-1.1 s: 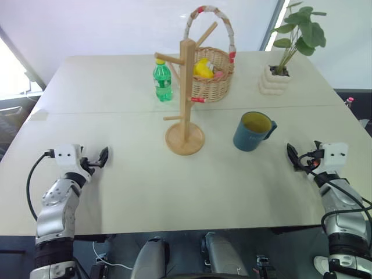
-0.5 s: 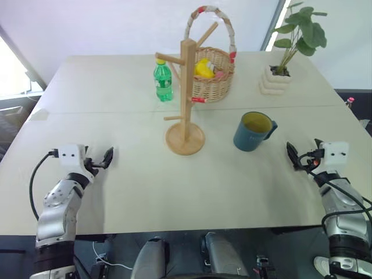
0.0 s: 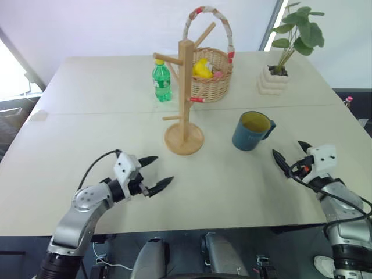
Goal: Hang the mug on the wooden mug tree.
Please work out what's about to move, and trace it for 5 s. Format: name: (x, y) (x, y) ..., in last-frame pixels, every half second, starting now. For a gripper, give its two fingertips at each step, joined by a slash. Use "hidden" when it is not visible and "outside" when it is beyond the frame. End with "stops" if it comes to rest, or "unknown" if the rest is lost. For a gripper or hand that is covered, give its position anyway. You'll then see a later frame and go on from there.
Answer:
blue mug with yellow interior: (253, 131) (251, 131) (248, 130) (245, 130) (231, 134) (212, 139) (205, 124) (199, 121) (193, 119) (192, 122) (195, 123)
left gripper: (158, 157)/(174, 177) (168, 157)/(183, 179) (172, 156)/(187, 179) (177, 156)/(191, 180) (170, 151)/(184, 174) (161, 146)/(176, 168) (148, 134)/(164, 155) (147, 128)/(163, 150) (145, 118)/(163, 140) (144, 114)/(162, 134) (122, 119)/(144, 128)
right gripper: (273, 149)/(298, 141) (267, 139)/(290, 131) (262, 136)/(281, 126) (257, 132)/(271, 121) (244, 125)/(249, 119) (224, 120)/(226, 114) (217, 104)/(219, 98) (210, 100)/(212, 95) (202, 101)/(205, 91) (206, 104)/(219, 80) (248, 116)/(263, 103)

